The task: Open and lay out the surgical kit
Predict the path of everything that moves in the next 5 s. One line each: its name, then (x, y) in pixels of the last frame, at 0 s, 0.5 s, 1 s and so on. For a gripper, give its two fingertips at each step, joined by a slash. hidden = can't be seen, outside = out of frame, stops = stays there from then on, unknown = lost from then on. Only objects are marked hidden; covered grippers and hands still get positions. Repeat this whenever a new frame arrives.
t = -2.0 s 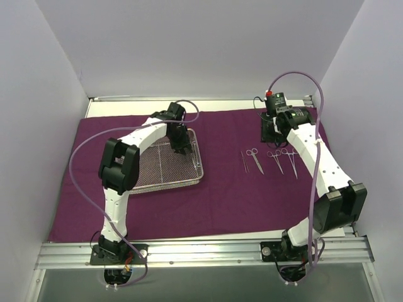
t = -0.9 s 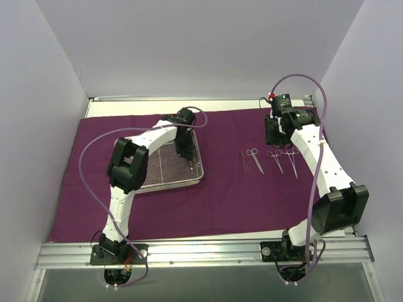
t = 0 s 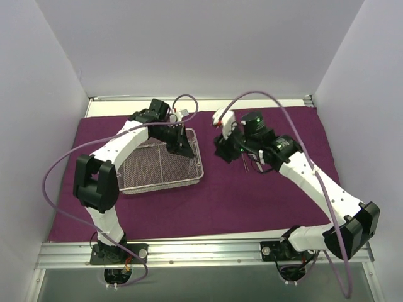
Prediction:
short steel tweezers: (191, 163) (195, 175) hidden hidden hidden hidden (216, 161) (230, 160) (233, 161) stops
left gripper: (192, 158)/(194, 157) (195, 170)/(197, 168) (197, 175)/(199, 173) (196, 174)/(199, 171) (184, 168)/(192, 162) (169, 162)/(181, 152) (139, 156)/(157, 149) (137, 157)/(155, 150) (137, 157)/(156, 150) (139, 157)/(157, 150) (147, 159)/(165, 153)
right gripper: (216, 153)/(227, 163) (207, 170)/(211, 181) (199, 179)/(201, 190) (195, 182)/(197, 191) (196, 181)/(198, 187) (199, 180)/(201, 183) (218, 165)/(221, 167) (229, 162)/(232, 163) (232, 163)/(235, 163) (232, 163)/(238, 163) (229, 154)/(239, 155)

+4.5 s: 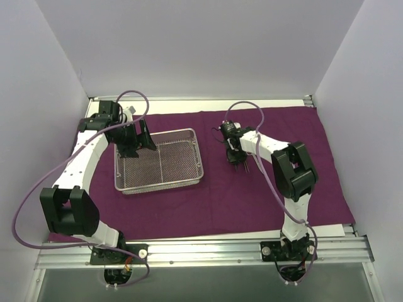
left gripper: (139, 157)/(157, 150) (147, 159)/(165, 152) (157, 158)/(172, 153) (170, 151)/(184, 146) (177, 148)/(190, 146) (179, 150)/(191, 148) (181, 152)/(190, 149) (186, 149)/(191, 146) (189, 149)/(193, 147) (186, 149)/(191, 147) (183, 151)/(189, 149)
right gripper: (232, 164)/(238, 164) (229, 155)/(239, 155) (237, 141)/(248, 142) (250, 143)/(261, 144) (257, 146)/(267, 147) (263, 146)/(273, 147) (264, 147)/(275, 148) (263, 147)/(274, 148) (263, 146)/(273, 148) (261, 146)/(272, 147) (259, 145)/(270, 146)

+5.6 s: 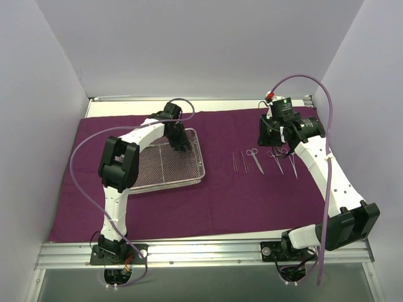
long steel tweezers: (197, 155) (197, 155) (197, 155) (195, 155) (190, 161) (180, 145) (187, 161) (185, 173) (184, 174) (183, 175) hidden
left gripper: (185, 152)/(191, 150) (187, 152)/(193, 150) (188, 152)/(192, 151) (188, 153)/(191, 152) (188, 163)/(190, 161) (180, 148)/(182, 146) (186, 163)/(187, 161) (184, 175)/(186, 173) stops
right gripper: (259, 145)/(269, 146) (259, 145)/(269, 146) (259, 145)/(269, 146) (258, 145)/(269, 146) (256, 144)/(266, 145) (252, 143)/(261, 145) (208, 162)/(222, 173) (199, 169)/(208, 183) (190, 173)/(197, 186) (183, 172)/(187, 182) (181, 175)/(183, 180)

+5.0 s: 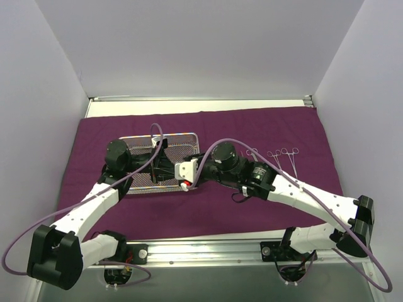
left gripper: (184, 175)/(185, 173) (182, 176)/(186, 164) (178, 166)/(181, 148) (170, 152)/(177, 134) (155, 155)/(170, 142) (149, 158)/(167, 148) (151, 160)/(168, 150) (151, 160)/(169, 150) stops
right gripper: (181, 175)/(183, 180) (181, 175)/(183, 179) (198, 172)/(199, 175) (219, 168)/(222, 170) (224, 167)/(227, 168) (225, 169)/(228, 169) (226, 169)/(229, 169) (225, 170)/(229, 170) (224, 169)/(231, 170) (224, 162)/(235, 161) (223, 163)/(232, 162)

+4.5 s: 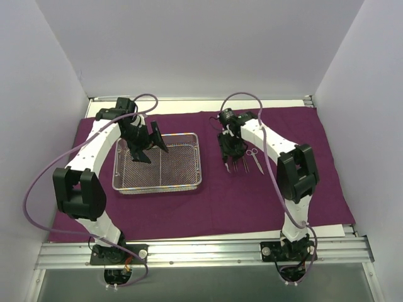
long steel tweezers: (226, 162) (226, 162) (226, 162) (227, 162) (227, 158) (204, 151) (201, 152) (201, 152) (201, 153) (201, 151) (210, 153)
left gripper: (151, 163)/(168, 152) (152, 163)/(169, 151) (153, 163)/(170, 151) (154, 162)/(170, 151) (161, 158)/(176, 147) (181, 145)/(192, 136) (190, 148)/(197, 141) (196, 148)/(199, 146) (198, 149)/(200, 147) (199, 146)/(201, 144) (188, 145)/(193, 141)
right gripper: (224, 162)/(235, 161) (223, 163)/(232, 162) (223, 165)/(231, 164) (226, 168)/(230, 168) (227, 165)/(230, 165) (207, 159)/(210, 157) (203, 159)/(206, 158) (202, 160)/(205, 159) (200, 161)/(203, 159) (199, 163)/(202, 161) (207, 163)/(211, 161)

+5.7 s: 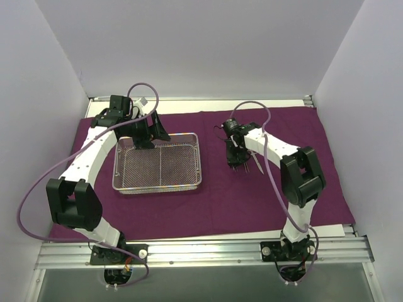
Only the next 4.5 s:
left gripper: (154, 148)/(170, 140) (155, 148)/(171, 141) (156, 148)/(171, 141) (154, 148)/(170, 141) (154, 149)/(169, 141) (152, 151)/(166, 144) (148, 154)/(161, 148) (140, 155)/(151, 140) (140, 158)/(149, 144) (145, 155)/(151, 143)
right gripper: (230, 166)/(234, 166) (229, 165)/(233, 165) (227, 167)/(231, 167) (225, 169)/(229, 169) (224, 169)/(231, 169) (222, 158)/(231, 159) (219, 141)/(230, 141) (229, 147)/(240, 147) (235, 153)/(246, 154) (237, 154)/(249, 154)

